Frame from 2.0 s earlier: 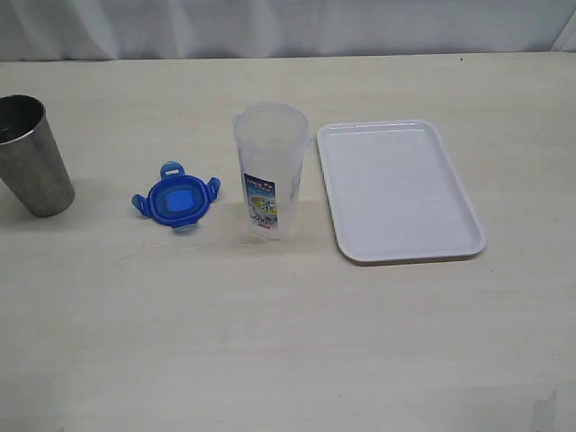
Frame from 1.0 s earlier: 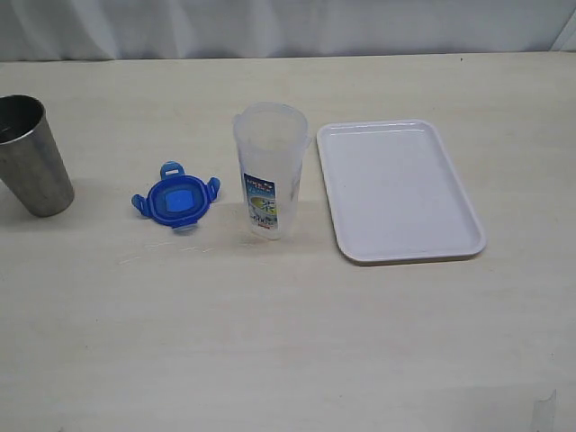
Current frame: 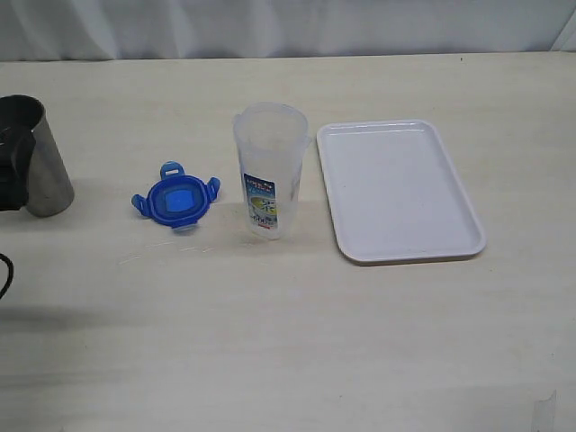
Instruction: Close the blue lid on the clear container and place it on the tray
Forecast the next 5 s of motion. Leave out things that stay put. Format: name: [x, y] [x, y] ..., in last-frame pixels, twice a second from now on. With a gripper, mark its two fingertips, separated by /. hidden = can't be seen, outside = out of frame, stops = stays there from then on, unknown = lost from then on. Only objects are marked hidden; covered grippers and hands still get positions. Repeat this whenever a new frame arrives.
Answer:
stainless steel cup: [32, 156] [32, 156] [32, 156] [32, 156] [32, 156] [32, 156] [32, 156] [36, 154] [50, 137] [72, 109] [93, 81]
robot's left gripper: outside/[27, 133] outside/[52, 162] outside/[63, 160] outside/[69, 149] outside/[74, 143] outside/[74, 143] outside/[72, 141] [2, 142]/[61, 141] [26, 141]/[83, 144] [50, 111]/[103, 116] [85, 64]/[138, 75]

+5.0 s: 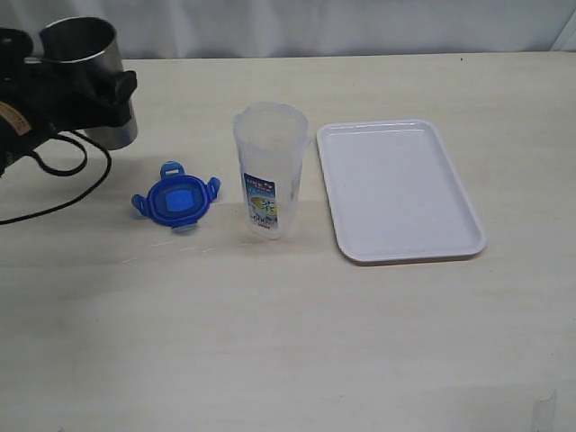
stainless steel cup: [93, 81] [161, 48] [193, 46] [212, 51] [217, 53] [222, 55] [224, 56] [226, 57] [228, 57] stops
robot's left gripper: [85, 64]/[138, 75] [161, 21]/[214, 39] [186, 21]/[237, 47] [205, 27]/[252, 60] [211, 26]/[254, 70] [219, 30]/[258, 79] [221, 26]/[255, 83] [225, 20]/[255, 82] [227, 18]/[253, 83] [231, 14]/[252, 82] [234, 12]/[251, 81]

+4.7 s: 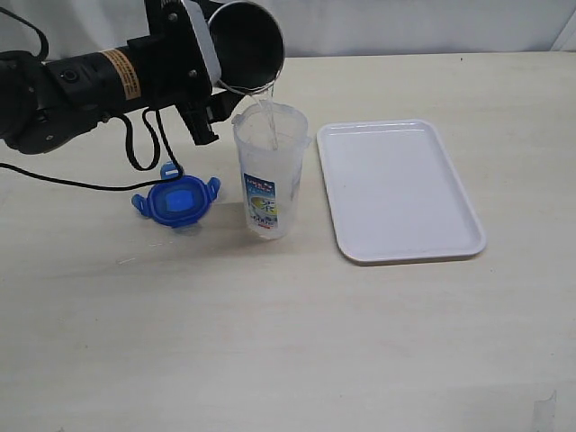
stainless steel cup: [230, 57] [231, 57] [232, 58] [230, 56] [218, 54] [171, 53] [156, 37] [169, 54] stops
robot's left gripper: [232, 12]/[252, 81] [235, 12]/[250, 81] [236, 10]/[250, 80] [235, 8]/[247, 78] [221, 16]/[251, 78] [157, 31]/[209, 53] [142, 19]/[190, 27] [162, 43]/[204, 49] [164, 44]/[206, 51] [163, 47]/[205, 53] [161, 64]/[210, 71]

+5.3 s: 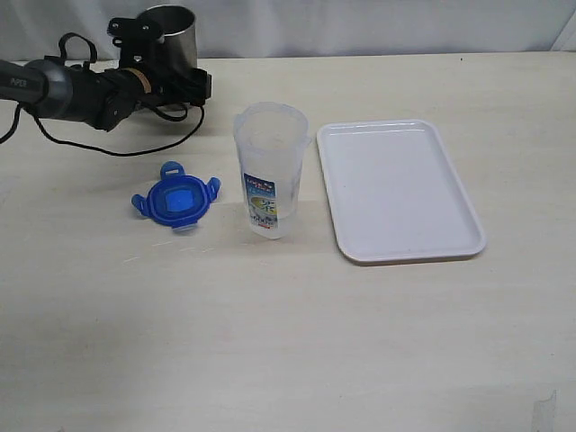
robot's left gripper: [161, 73]/[211, 80] [151, 74]/[203, 81] [141, 71]/[196, 78] [100, 34]/[166, 40] outside outside outside outside/[17, 148] [104, 191]/[136, 182] [127, 204]/[158, 194] [135, 204]/[165, 194]

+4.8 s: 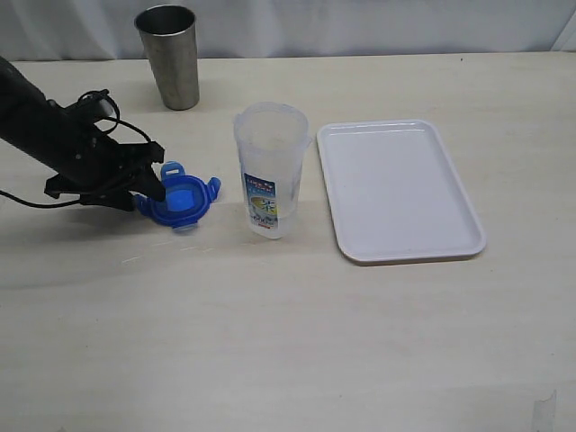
blue lid with clips: [177, 198] [177, 198] [177, 198] [179, 207] [169, 217] [178, 153] [187, 89] [243, 40] [207, 13] [264, 36] [254, 56]
robot's left gripper: [136, 204]/[166, 194] [140, 204]/[157, 199] [141, 204]/[156, 200] [148, 203]/[150, 202] [141, 206]/[143, 206] [131, 155]/[133, 155] [138, 72]/[140, 73] [229, 10]/[230, 13] outside outside [235, 32]/[235, 35]

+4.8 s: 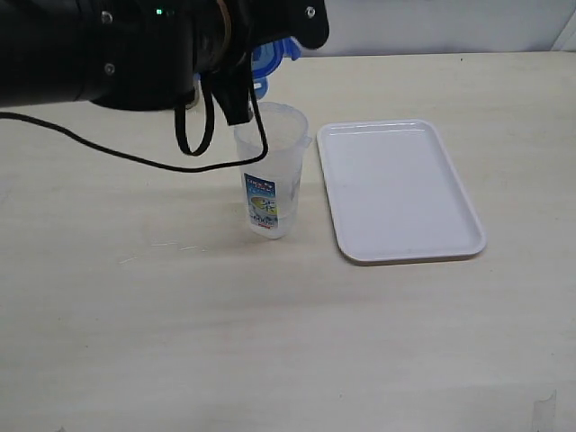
blue lid with clips: [252, 52] [256, 60] [259, 67] [264, 71] [264, 75] [263, 76] [263, 74] [263, 72] [263, 71] hidden hidden
robot's left gripper: [240, 22]/[241, 25] [237, 28]/[238, 31] [249, 33]/[249, 36] [257, 39]/[257, 43] [252, 49]/[253, 53] [252, 50]/[253, 53] [252, 45]/[253, 48] [253, 42]/[254, 46] [255, 37]/[255, 41] [262, 47]/[263, 51] [261, 58]/[262, 62]

